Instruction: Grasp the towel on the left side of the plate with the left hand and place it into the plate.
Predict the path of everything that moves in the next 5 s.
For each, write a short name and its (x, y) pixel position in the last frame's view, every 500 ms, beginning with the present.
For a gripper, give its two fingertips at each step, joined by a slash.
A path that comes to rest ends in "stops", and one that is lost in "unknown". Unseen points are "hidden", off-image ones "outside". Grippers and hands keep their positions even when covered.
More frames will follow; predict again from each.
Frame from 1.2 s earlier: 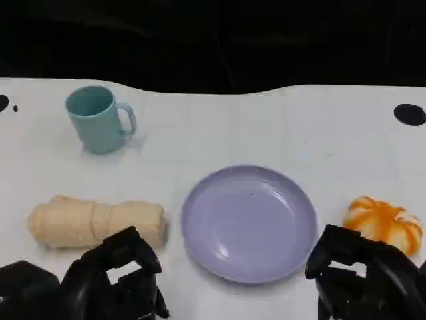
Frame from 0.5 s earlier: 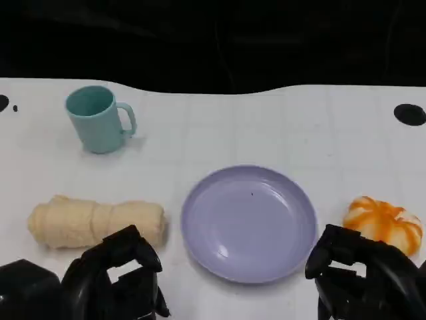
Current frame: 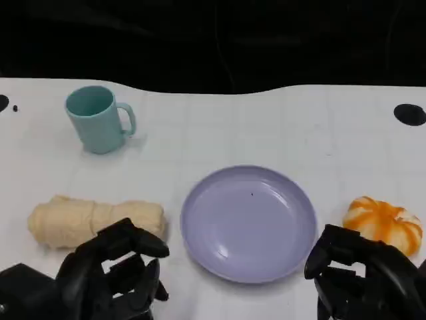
rolled beige towel: (97, 223) (97, 223) (97, 223) (97, 223) (95, 221) (95, 214) (108, 207) (122, 201) (149, 196) (196, 194) (227, 199)
left black three-fingered gripper: (156, 261)/(167, 253) (163, 265)/(163, 206) (142, 266)/(153, 187) (126, 258)/(141, 192) (107, 247)/(119, 204) (105, 237)/(118, 199) (122, 231)/(134, 190) (138, 224)/(149, 181) (164, 219)/(176, 176) (203, 216)/(221, 178) (229, 221)/(254, 184)
right black three-fingered gripper: (319, 279)/(308, 276) (316, 281)/(305, 278) (314, 280)/(302, 278) (313, 282)/(301, 280) (312, 282)/(300, 280) (312, 283)/(301, 282) (310, 283)/(299, 281) (308, 282)/(297, 280) (306, 285)/(294, 282) (302, 291)/(290, 288) (297, 296)/(284, 293)

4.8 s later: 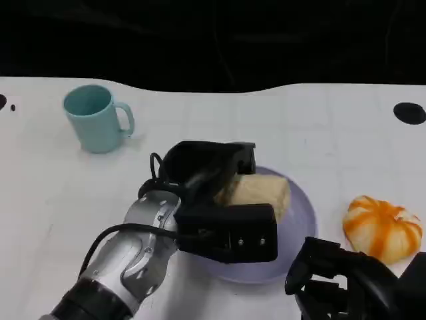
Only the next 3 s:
rolled beige towel: (224, 193) (231, 211) (236, 225) stops
left black three-fingered gripper: (226, 214)/(248, 179) (233, 227)/(260, 176) (238, 228)/(262, 153) (217, 217)/(241, 167) (170, 227)/(191, 225) (150, 268)/(159, 266) (153, 278)/(161, 275)
right black three-fingered gripper: (300, 295)/(288, 292) (295, 297)/(282, 294) (296, 297)/(283, 295) (299, 297)/(286, 295) (302, 295)/(290, 293) (308, 292)/(296, 290) (315, 291)/(303, 287)

